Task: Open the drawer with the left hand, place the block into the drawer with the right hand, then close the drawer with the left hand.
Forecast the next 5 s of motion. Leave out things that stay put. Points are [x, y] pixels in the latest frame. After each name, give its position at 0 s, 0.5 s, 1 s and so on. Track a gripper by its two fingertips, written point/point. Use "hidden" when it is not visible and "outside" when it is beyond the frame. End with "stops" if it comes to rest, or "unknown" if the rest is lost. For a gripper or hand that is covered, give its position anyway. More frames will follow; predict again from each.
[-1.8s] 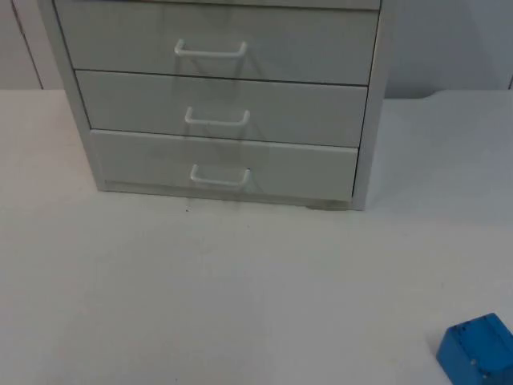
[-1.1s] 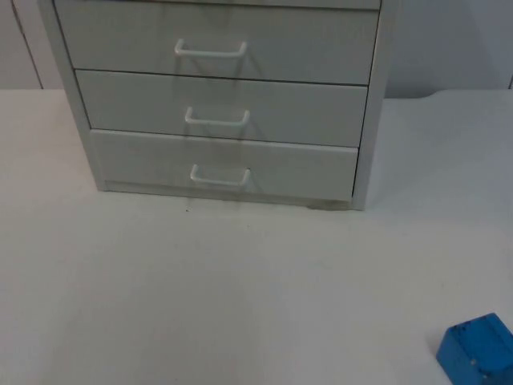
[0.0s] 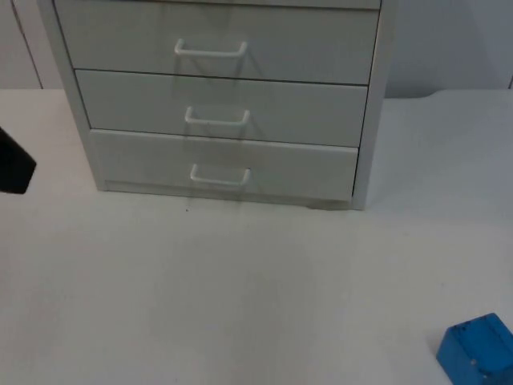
gray drawer with white handle: [222, 166] [222, 166] [222, 166] [222, 166] [222, 166] [222, 166] [219, 178] [208, 212] [202, 228] stops
robot's left gripper: outside/[11, 179] [102, 141]/[121, 176] [169, 168]/[172, 218] [216, 195]/[207, 240] [213, 176]/[207, 215] [213, 186]/[211, 198] [211, 200]/[210, 203] [177, 321]/[176, 325] [173, 327]/[166, 351] [167, 285]/[152, 348] [156, 240]/[184, 300]

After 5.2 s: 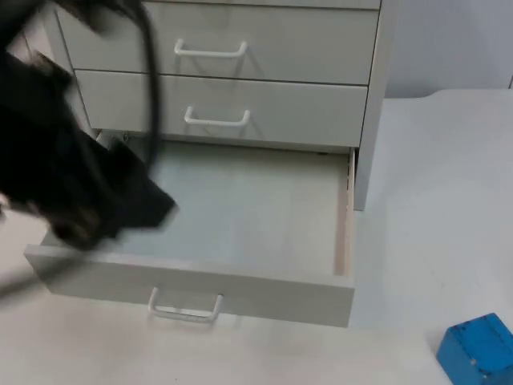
blue block: [479, 354] [479, 354] [479, 354] [479, 354] [479, 354] [479, 354] [479, 354] [487, 299] [478, 254] [406, 243] [334, 233]
robot's left gripper: [108, 179]/[156, 219] outside outside outside outside stops
robot's right gripper: outside outside outside outside outside outside [450, 352]/outside [453, 349]/[496, 338] [498, 230]/outside [455, 191]/[501, 180] [276, 168]/[313, 152]

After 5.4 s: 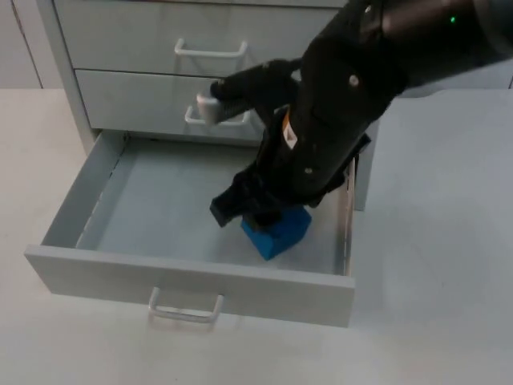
robot's right gripper: [252, 223]/[286, 207] [244, 233]/[289, 212] [258, 171]/[312, 145] [306, 229]/[361, 195] [342, 238]/[396, 205] [497, 173]/outside outside outside stops

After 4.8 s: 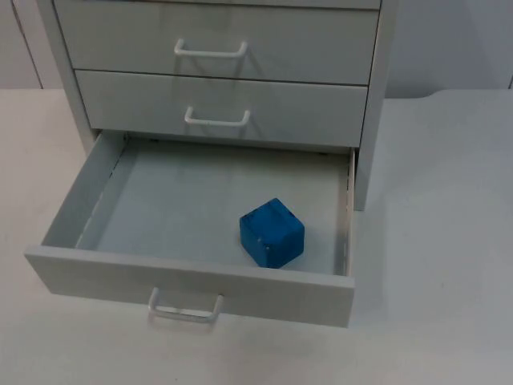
gray drawer with white handle: [201, 228] [201, 228] [201, 228] [201, 228] [201, 228] [201, 228] [203, 223] [211, 201] [218, 178] [222, 166] [222, 166]
blue block: [273, 233] [273, 233] [273, 233] [273, 233] [273, 233] [273, 233] [274, 226] [280, 190] [286, 160] hidden hidden
robot's left gripper: outside outside [43, 124]/[43, 124] [124, 227]/[124, 227] [157, 277]/[157, 277] [188, 292]/[188, 292] [190, 293]/[190, 293] [193, 232]/[193, 232] [186, 187]/[186, 187] [180, 167]/[180, 167] [174, 218]/[174, 218]

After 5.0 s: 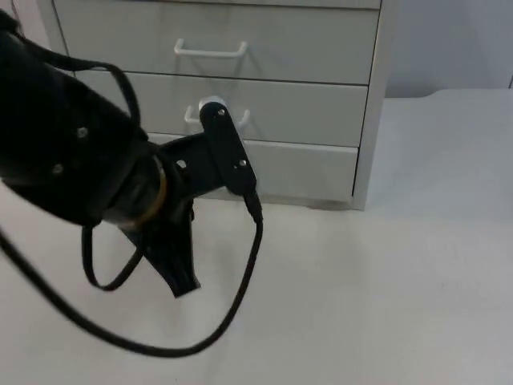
robot's left gripper: [174, 218]/[174, 218] [174, 168]/[174, 168] [19, 117]/[19, 117] outside outside outside stops

